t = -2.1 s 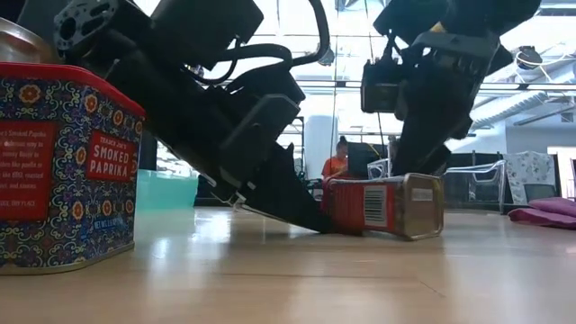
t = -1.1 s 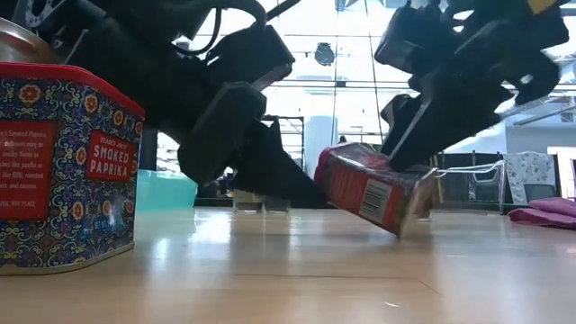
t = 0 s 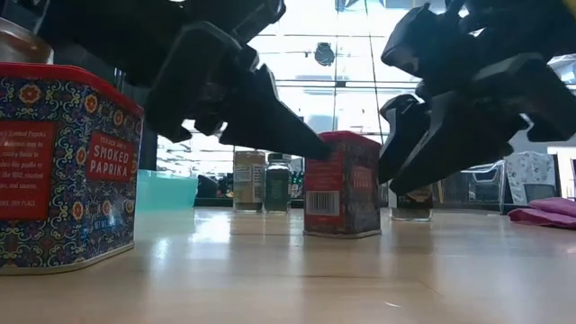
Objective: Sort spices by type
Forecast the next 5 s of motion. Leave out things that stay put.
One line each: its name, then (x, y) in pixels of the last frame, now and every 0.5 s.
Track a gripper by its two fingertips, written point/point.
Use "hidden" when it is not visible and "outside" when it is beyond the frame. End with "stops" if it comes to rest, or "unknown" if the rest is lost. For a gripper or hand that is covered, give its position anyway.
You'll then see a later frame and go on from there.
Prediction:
smoked paprika tin with red lid: (342, 184) (347, 184) (348, 184) (350, 184) (350, 184) (350, 184) (350, 184) (328, 175) (262, 150) (195, 125) (152, 116)
robot's left gripper: (328, 153)/(328, 153) (327, 150)/(327, 150) (325, 129)/(325, 129) (313, 64)/(313, 64) (326, 79)/(332, 67) (343, 111)/(370, 82) (339, 152)/(369, 141) (338, 163)/(356, 158) (324, 74)/(342, 61) (186, 64)/(202, 65) (162, 120)/(179, 122)
robot's right gripper: (391, 184)/(370, 178) (411, 186)/(390, 182) (406, 167)/(385, 168) (441, 179)/(417, 178) (426, 180)/(398, 179) (453, 122)/(416, 135) (452, 123)/(416, 136) (443, 121)/(412, 134) (444, 96)/(415, 112) (398, 36)/(390, 56) (359, 55)/(359, 70)

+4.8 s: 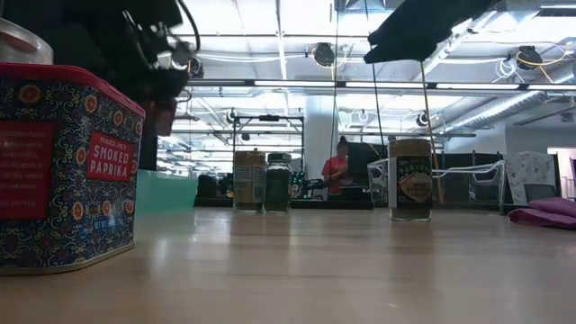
smoked paprika tin with red lid: (151, 108) (154, 133) (152, 164) (150, 181) (150, 186) stops
robot's left gripper: (148, 106)/(166, 110) (157, 131)/(173, 133) (146, 156)/(163, 159) (146, 169)/(164, 171) (144, 171)/(163, 173) (144, 172)/(165, 174) (145, 163)/(169, 165) (175, 119)/(192, 111) (202, 60)/(207, 40) (203, 46)/(205, 27) (202, 39)/(207, 25)
robot's right gripper: (366, 41)/(364, 58) (356, 67)/(355, 79) (353, 79)/(352, 89) (353, 79)/(352, 89) (353, 79)/(352, 89) (353, 79)/(352, 89) (352, 79)/(352, 89) (350, 84)/(359, 90) (333, 69)/(337, 79) (369, 86)/(380, 95) (420, 91)/(446, 98)

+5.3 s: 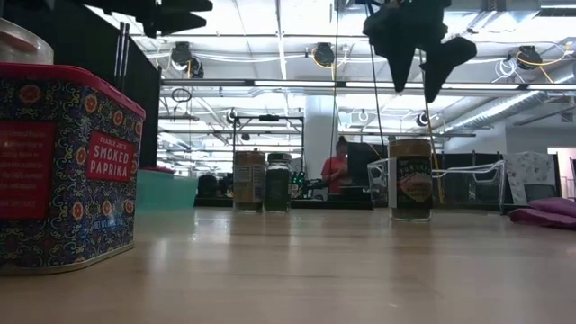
spice jar with tan lid and dark label: (410, 180) (410, 180) (410, 180) (405, 172) (390, 151) (369, 130) (344, 109) (319, 88) (307, 77) (307, 68) (305, 38)
robot's left gripper: (204, 21)/(210, 6) (203, 3)/outside outside (204, 2)/outside (213, 17)/outside (247, 36)/(245, 11) (280, 65)/(293, 58) (294, 91)/(307, 91) (296, 91)/(307, 90) (296, 86)/(308, 81) (304, 42)/(313, 25)
robot's right gripper: (400, 93)/(427, 103) (390, 114)/(418, 122) (392, 135)/(426, 144) (388, 160)/(423, 169) (390, 152)/(413, 159) (339, 83)/(354, 96) (315, 62)/(329, 78) (309, 52)/(323, 73) (305, 45)/(319, 68) (298, 29)/(315, 62) outside

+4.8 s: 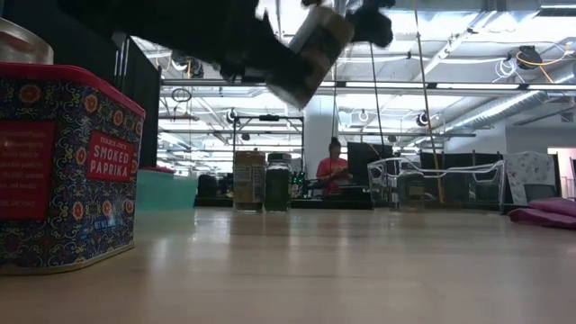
spice jar with tan lid and dark label: (310, 58) (298, 10) (298, 0) (301, 0) (303, 0) (313, 0) (348, 10) (356, 42) (356, 49) (357, 49) (340, 46)
robot's left gripper: (299, 75)/(310, 66) outside outside outside outside (308, 20)/outside (299, 40)/(309, 14) (316, 6)/outside (339, 11)/outside (356, 15)/outside (343, 21)/(361, 7)
robot's right gripper: (302, 3)/(317, 42) outside outside outside outside outside outside (347, 41)/(347, 46) (346, 42)/(346, 46) (346, 42)/(346, 46) (345, 36)/(345, 46)

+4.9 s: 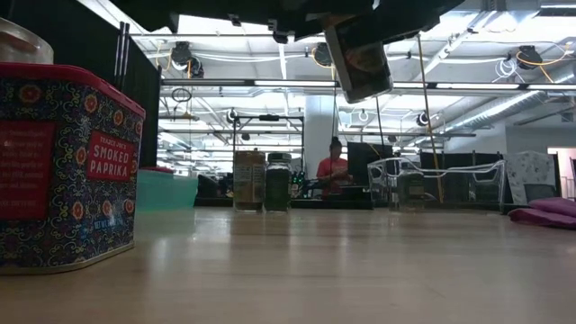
spice jar with tan lid and dark label: (356, 49) (273, 38) (166, 43) (81, 47) hidden hidden hidden hidden hidden hidden hidden
robot's left gripper: (352, 17)/(368, 1) (273, 17)/outside (143, 43)/(156, 22) (82, 87)/(88, 74) (79, 110)/(81, 103) (78, 125)/(80, 119) (77, 139)/(79, 133) (64, 145)/(66, 140) (51, 136)/(50, 133) (91, 71)/(87, 60) (119, 24)/(120, 17)
robot's right gripper: (346, 40)/(345, 46) (352, 27)/(353, 45) (359, 22)/(355, 49) (365, 4)/(358, 42) (352, 0)/(345, 39) outside/(340, 29) outside/(338, 25) outside/(339, 26) outside/(340, 35) (320, 70)/(329, 81) (275, 106)/(284, 113)

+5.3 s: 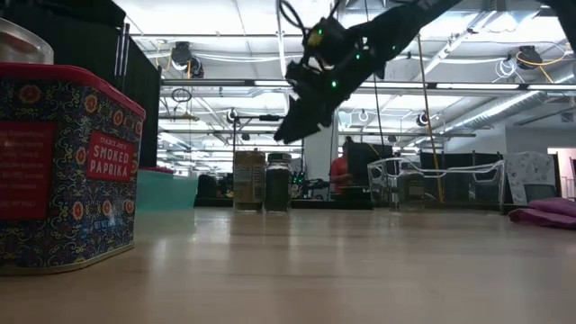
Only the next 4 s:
green herb jar with silver lid: (278, 183) (278, 183) (278, 183) (290, 176) (344, 119) (410, 119) (437, 135) (441, 162) (430, 168)
robot's right gripper: (273, 139)/(283, 142) (271, 166)/(281, 167) (271, 164)/(276, 165) (282, 151)/(285, 154) (344, 95)/(353, 96) (401, 106)/(413, 106) (438, 132)/(452, 131) (435, 147)/(449, 146) (421, 152)/(435, 153)

